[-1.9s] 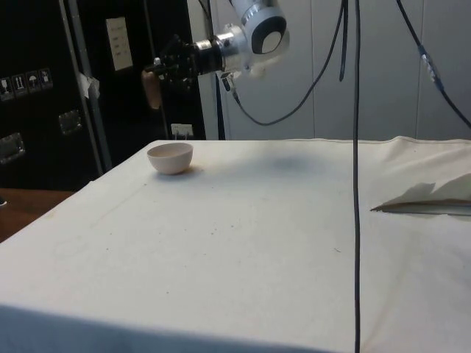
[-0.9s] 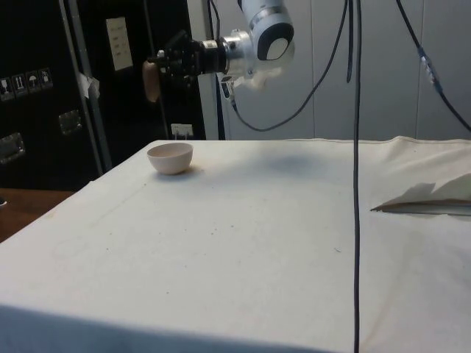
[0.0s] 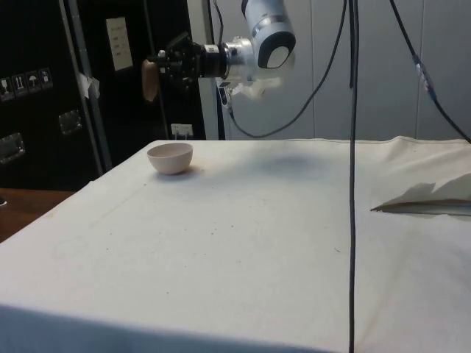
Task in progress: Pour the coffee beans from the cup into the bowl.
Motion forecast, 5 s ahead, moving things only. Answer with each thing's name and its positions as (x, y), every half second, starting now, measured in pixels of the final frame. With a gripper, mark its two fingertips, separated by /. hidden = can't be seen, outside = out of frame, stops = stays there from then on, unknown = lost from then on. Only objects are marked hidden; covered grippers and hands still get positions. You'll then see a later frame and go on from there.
small brown cup: (150, 80) (151, 75) (154, 72) (154, 71) (154, 70) (155, 65) (158, 59) (162, 58) (165, 61) (169, 65) (170, 69)
robot gripper: (147, 59)/(154, 70) (151, 54)/(155, 66) (155, 51)/(158, 63) (155, 50)/(159, 62) (155, 49)/(158, 62) (156, 44)/(160, 58) (160, 38)/(164, 52) (165, 38)/(168, 52) (169, 43)/(172, 55) (174, 49)/(175, 59) (176, 57)/(177, 63)

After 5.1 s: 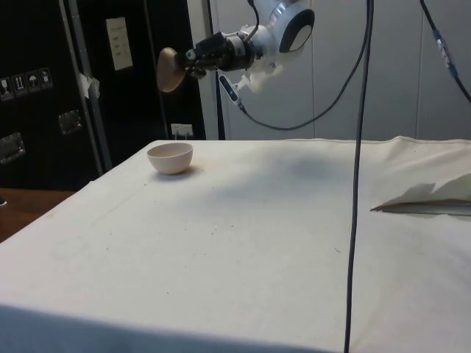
small brown cup: (171, 70) (172, 78) (174, 86) (176, 94) (180, 103) (186, 114) (191, 124) (197, 131) (203, 137) (210, 141) (215, 145)
robot gripper: (177, 59)/(177, 64) (177, 70)/(178, 73) (178, 79)/(179, 80) (180, 89)/(181, 87) (185, 99)/(184, 96) (191, 111)/(189, 106) (197, 119)/(194, 115) (202, 128)/(200, 122) (209, 134)/(206, 128) (215, 138)/(213, 132) (220, 143)/(218, 137)

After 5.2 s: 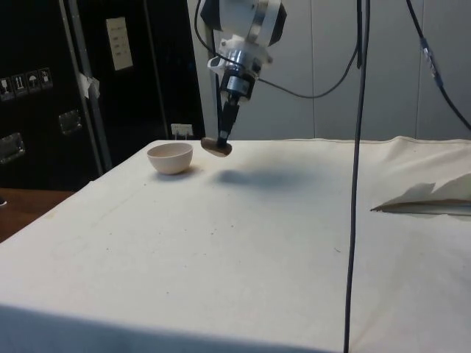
small brown cup: (216, 146) (227, 151) (243, 155) (257, 157) (262, 158) (265, 160) (267, 161) (264, 166) (261, 172) (258, 179) (256, 186)
robot gripper: (221, 145)/(219, 138) (232, 150)/(231, 144) (248, 154)/(247, 148) (263, 158)/(261, 150) (268, 160)/(266, 152) (272, 162)/(269, 153) (275, 164)/(272, 154) (272, 170)/(269, 159) (271, 176)/(265, 164) (271, 182)/(262, 168) (271, 189)/(258, 171)

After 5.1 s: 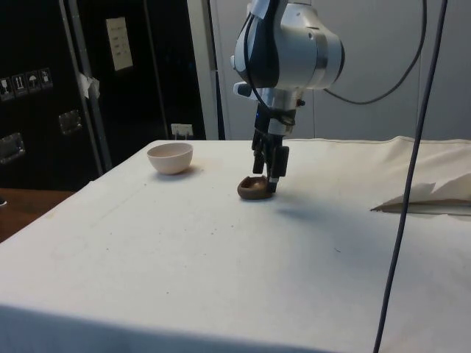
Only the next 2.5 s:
robot gripper: (271, 190)/(258, 172) (271, 190)/(258, 172) (271, 190)/(258, 172) (261, 180)/(249, 161) (252, 169)/(241, 151) (241, 155)/(231, 137)

